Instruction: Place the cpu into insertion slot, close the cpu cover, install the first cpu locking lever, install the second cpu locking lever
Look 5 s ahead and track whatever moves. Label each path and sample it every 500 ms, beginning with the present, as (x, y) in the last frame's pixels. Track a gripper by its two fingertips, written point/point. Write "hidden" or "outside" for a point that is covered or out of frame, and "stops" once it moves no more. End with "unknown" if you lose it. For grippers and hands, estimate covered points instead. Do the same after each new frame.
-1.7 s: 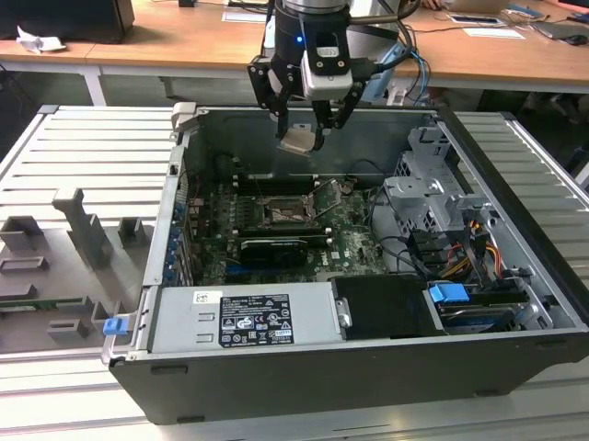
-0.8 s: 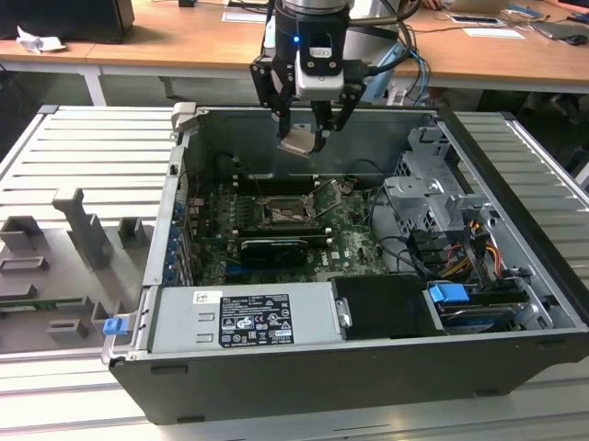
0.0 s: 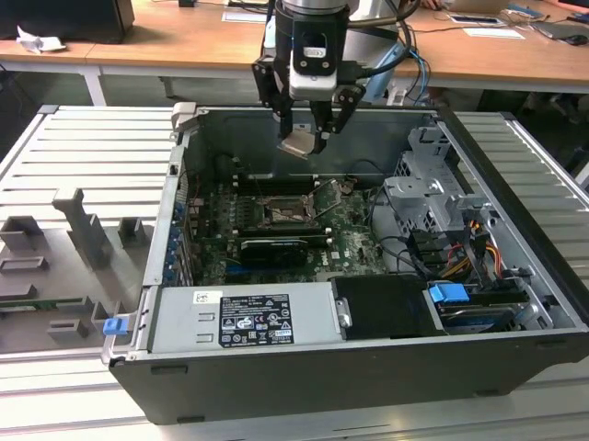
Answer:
gripper: (316, 154)/(288, 142) (316, 155)/(289, 143) (316, 156)/(289, 144) (316, 158)/(290, 145) (316, 159)/(291, 145) (316, 161)/(293, 145) (315, 162)/(294, 146) (315, 163)/(295, 146) stops

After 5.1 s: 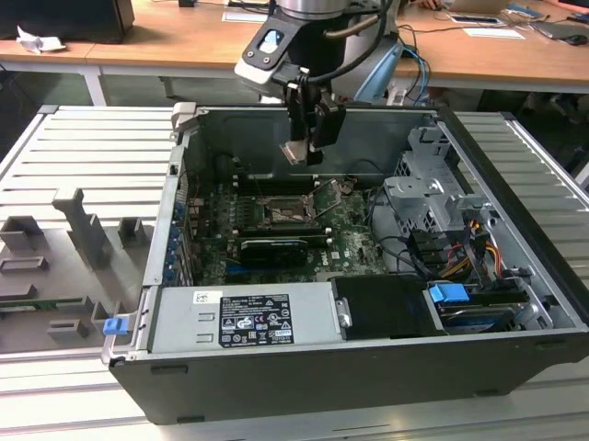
square silver CPU: (300, 151) (301, 151) (301, 152) (302, 153) (301, 155) (300, 159) (300, 162) (299, 164) (298, 166) stops
gripper: (312, 166)/(299, 147) (310, 167)/(300, 148) (309, 168)/(301, 148) (308, 169)/(303, 149) (306, 172)/(304, 151) (308, 175)/(302, 155) (308, 177)/(301, 157) (307, 178)/(301, 158) (306, 180)/(299, 160) (305, 184)/(299, 164) (304, 186)/(299, 166)

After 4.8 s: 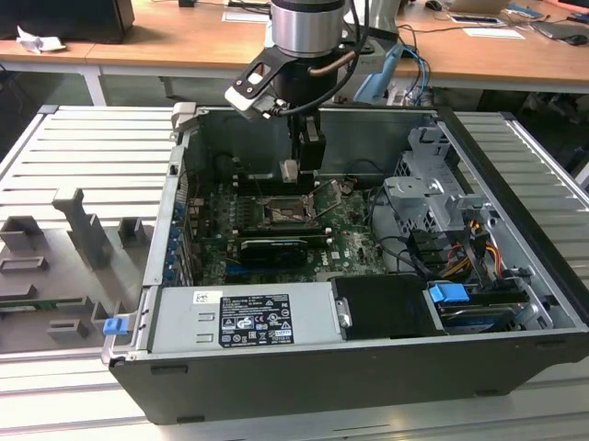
square silver CPU: (297, 170) (297, 171) (296, 173) (296, 175) (296, 176) (295, 178) (295, 180) (294, 181) (294, 183) (294, 187) (293, 190)
gripper: (304, 186)/(299, 166) (304, 186)/(299, 166) (304, 187)/(298, 167) (303, 188)/(298, 168) (302, 191)/(297, 171) (301, 193)/(297, 173) (301, 195)/(297, 175) (301, 196)/(297, 176) (300, 198)/(296, 178) (300, 202)/(296, 182) (299, 206)/(295, 187)

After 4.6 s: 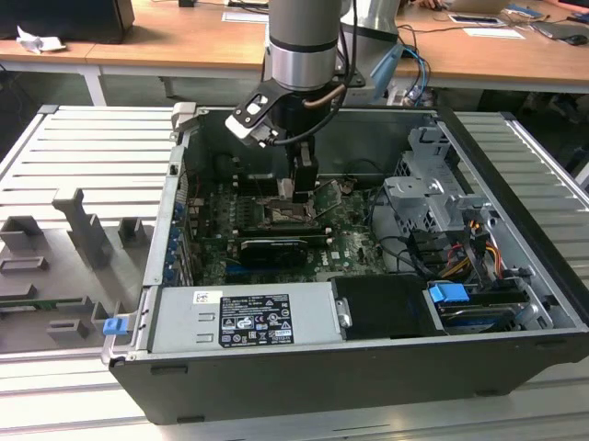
square silver CPU: (294, 188) (293, 191) (293, 192) (293, 193) (292, 194) (291, 195) (290, 197) (288, 198) (286, 201) (285, 203) (285, 205)
gripper: (300, 203)/(296, 183) (299, 207)/(295, 187) (299, 207)/(295, 187) (299, 208)/(295, 188) (298, 208)/(295, 188) (297, 209)/(294, 190) (296, 210)/(293, 191) (294, 211)/(290, 192) (292, 213)/(289, 194) stops

